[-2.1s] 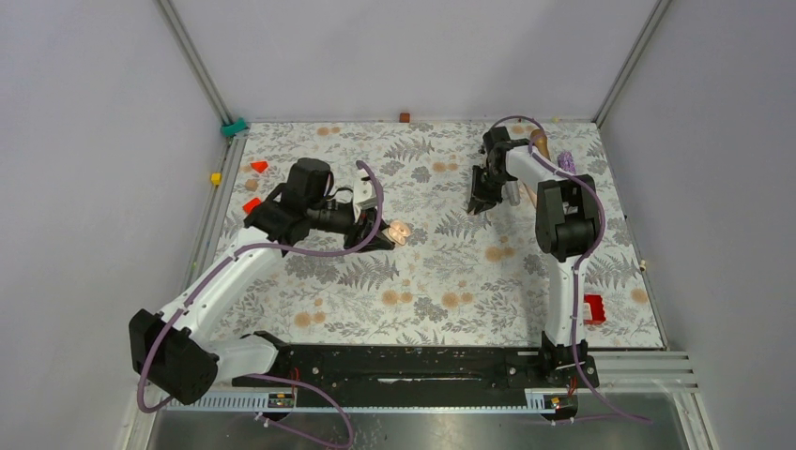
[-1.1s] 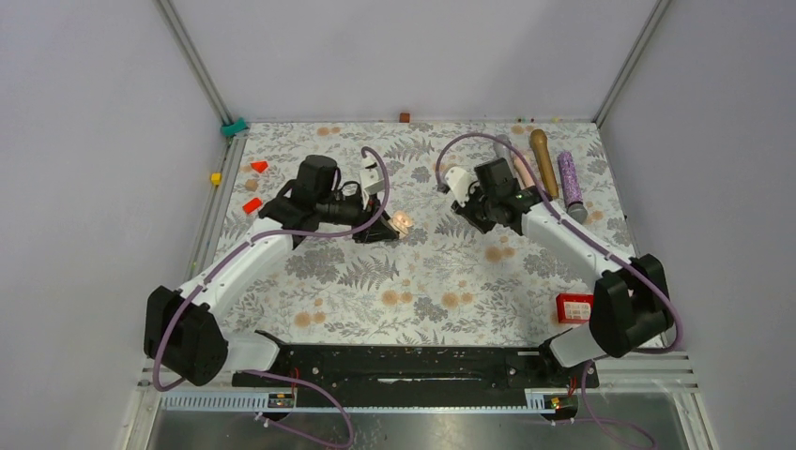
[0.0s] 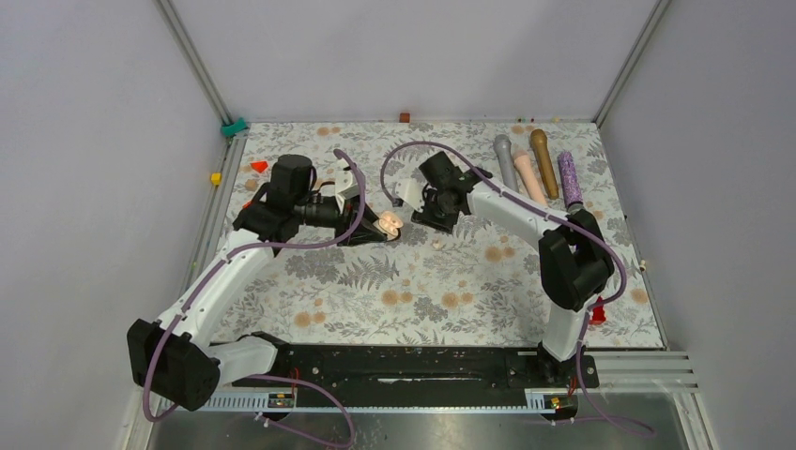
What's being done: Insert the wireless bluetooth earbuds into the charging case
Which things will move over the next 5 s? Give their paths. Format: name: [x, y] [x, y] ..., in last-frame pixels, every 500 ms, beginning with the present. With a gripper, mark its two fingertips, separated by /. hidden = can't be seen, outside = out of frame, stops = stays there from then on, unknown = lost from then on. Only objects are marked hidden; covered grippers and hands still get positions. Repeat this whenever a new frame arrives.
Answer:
robot's right gripper: [439, 230]/[442, 216] [436, 249]/[440, 230] [436, 254]/[437, 236] [440, 250]/[438, 239] [440, 250]/[437, 241] [434, 248]/[431, 238] [434, 245]/[432, 240] [449, 243]/[449, 237] [435, 247]/[434, 240] [430, 240]/[430, 234] [419, 248]/[422, 247]

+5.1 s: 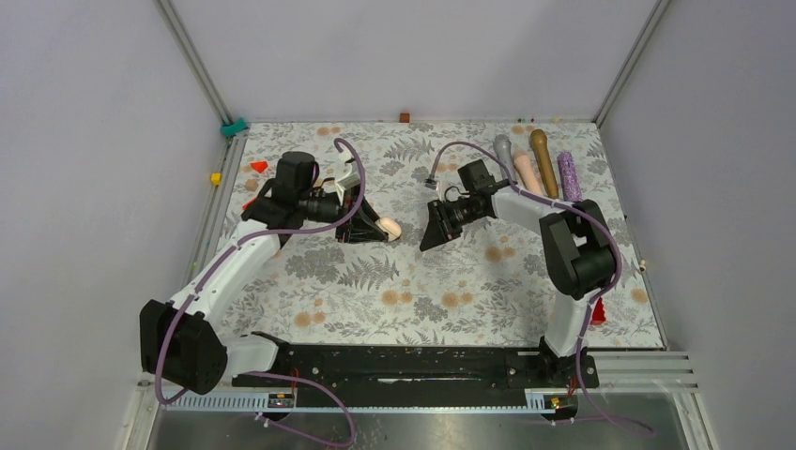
robot's right gripper: [420, 249]/[423, 247] [428, 245]/[433, 244] [449, 195]/[462, 180] [512, 177]/[516, 161] [526, 190]/[524, 175] [522, 196]/[520, 182] [521, 197]/[519, 187] [521, 196]/[519, 187] [522, 206]/[519, 196] [453, 226]/[453, 221] [501, 262]/[497, 251]

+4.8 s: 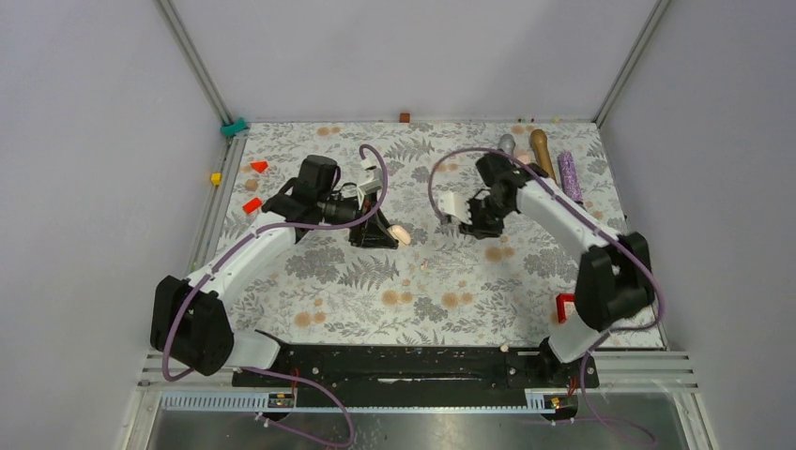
pink charging case: [398, 234] [394, 236] [387, 236] [378, 234] [374, 232] stops
robot's left gripper: [398, 238]/[398, 244] [395, 237]/[395, 244] [383, 238]/[383, 245] [372, 236]/[373, 242] [371, 235]/[372, 241] stops
robot's right gripper: [477, 238]/[476, 230] [523, 302]/[511, 290] [516, 335]/[500, 322] [515, 344]/[497, 332] [513, 351]/[497, 342] [504, 348]/[496, 344] [507, 353]/[493, 346] [499, 351]/[492, 347] [497, 350]/[493, 348] [476, 328]/[471, 325] [422, 254]/[419, 250]

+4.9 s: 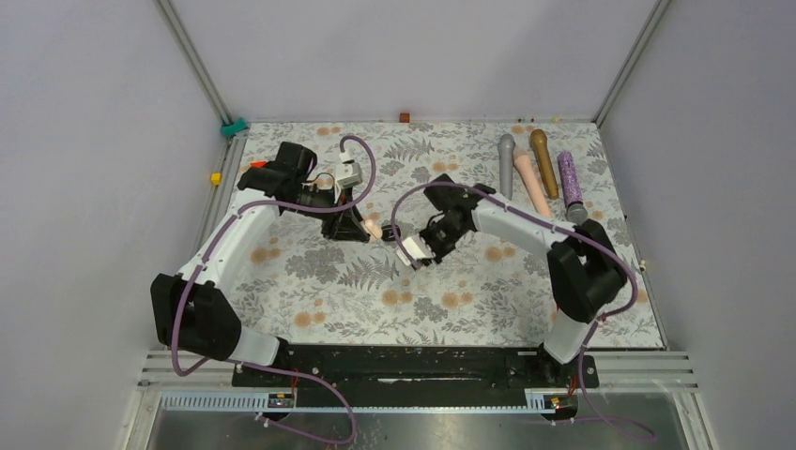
pink charging case: [372, 229] [373, 223] [378, 223] [398, 231] [404, 235] [409, 238] [394, 232] [382, 224] stops
robot's left gripper: [369, 231]/[370, 237] [371, 225]/[372, 232] [378, 226]/[378, 232] [400, 236]/[401, 243] [406, 241]/[406, 247] [405, 244]/[405, 251] [394, 241]/[394, 248] [378, 230]/[378, 236] stops
robot's right gripper: [424, 259]/[421, 255] [429, 254]/[417, 227] [439, 215]/[443, 177] [419, 228]/[431, 197] [403, 243]/[415, 213] [417, 228]/[432, 197] [414, 208]/[431, 179] [426, 224]/[438, 199] [434, 228]/[436, 205] [429, 241]/[426, 220] [427, 238]/[423, 220]

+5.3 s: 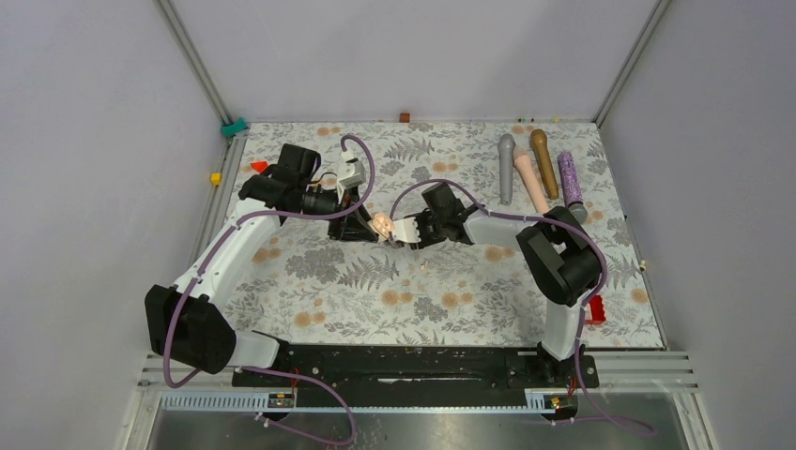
pink charging case: [382, 225] [381, 227] [381, 228] [388, 231] [396, 230] [401, 222] [405, 217] [412, 218] stops
robot's left gripper: [378, 231]/[378, 237] [379, 231]/[379, 237] [379, 231]/[379, 238] [384, 233]/[384, 239] [395, 231]/[395, 237] [404, 223]/[405, 229] [412, 220]/[412, 225] stops
robot's right gripper: [424, 235]/[421, 223] [427, 234]/[425, 228] [432, 212]/[433, 206] [449, 247]/[450, 242] [464, 264]/[465, 254] [443, 242]/[449, 212] [413, 219]/[424, 191] [411, 216]/[425, 190] [431, 199]/[451, 170] [462, 237]/[473, 209] [477, 280]/[479, 256]

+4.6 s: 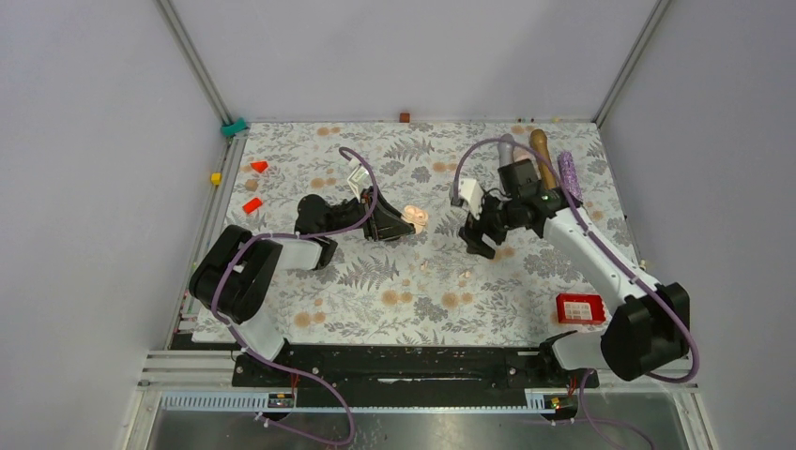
pink charging case: [415, 218] [415, 217] [412, 214] [410, 213] [410, 213] [411, 214] [413, 216] [418, 225] [423, 234] [426, 237] [429, 240]
robot's left gripper: [416, 224]/[416, 227] [416, 224]/[416, 228] [413, 220]/[412, 224] [412, 219]/[411, 223] [412, 219]/[411, 223] [413, 220]/[412, 224] [413, 222]/[414, 225] [415, 231]/[416, 235] [422, 242]/[423, 248] [426, 245]/[427, 251] [427, 246]/[428, 252]
robot's right gripper: [467, 250]/[476, 222] [472, 267]/[476, 245] [467, 270]/[478, 261] [465, 276]/[473, 273] [466, 272]/[469, 271] [470, 249]/[473, 247] [488, 203]/[492, 199] [457, 211]/[461, 207] [441, 225]/[444, 221] [434, 236]/[437, 232] [433, 237]/[436, 233]

